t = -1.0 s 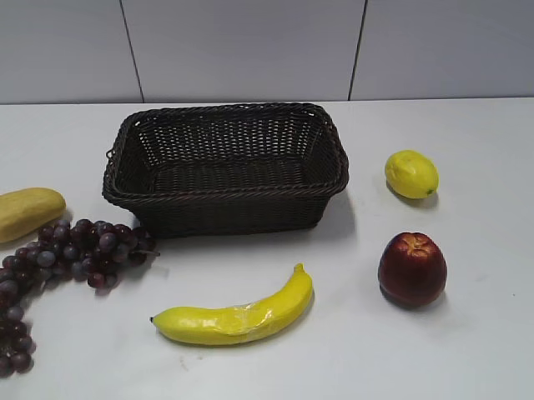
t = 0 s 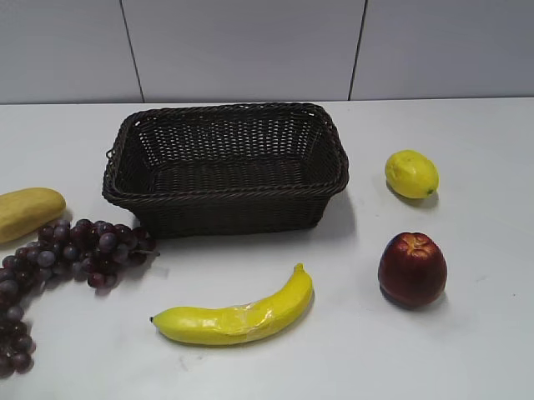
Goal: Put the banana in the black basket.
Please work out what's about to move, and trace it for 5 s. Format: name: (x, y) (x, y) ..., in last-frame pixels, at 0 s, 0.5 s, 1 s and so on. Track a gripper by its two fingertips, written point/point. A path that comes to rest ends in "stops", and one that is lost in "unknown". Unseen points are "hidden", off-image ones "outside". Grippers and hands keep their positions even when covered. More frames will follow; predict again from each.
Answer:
yellow banana: (239, 317) (239, 317) (239, 317) (240, 317) (244, 313) (245, 311) (244, 311) (244, 301) (258, 169) (219, 58) (239, 112)
robot's left gripper: outside (11, 192)/(29, 243) (194, 239)/(200, 294) (240, 306)/(247, 362) (257, 308)/(266, 362) (259, 302)/(269, 355) (263, 298)/(272, 349) (254, 316)/(259, 352) (273, 178)/(275, 214) (231, 58)/(231, 92) (252, 115)/(252, 143)

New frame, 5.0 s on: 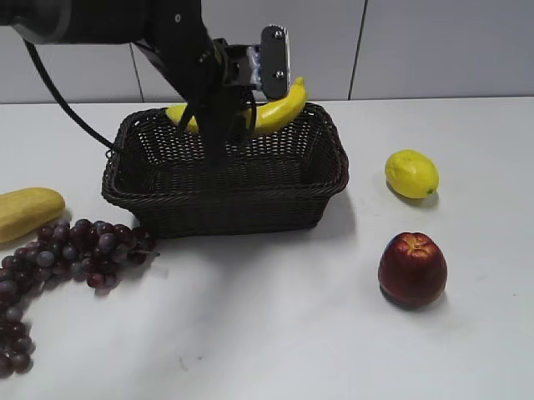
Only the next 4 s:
yellow banana: (240, 117) (238, 162) (237, 182) stops
robot's left gripper: (252, 118)/(252, 146) (253, 118)/(254, 162) (216, 80)/(235, 117) (28, 99)/(72, 110) outside/(15, 124) outside outside outside outside

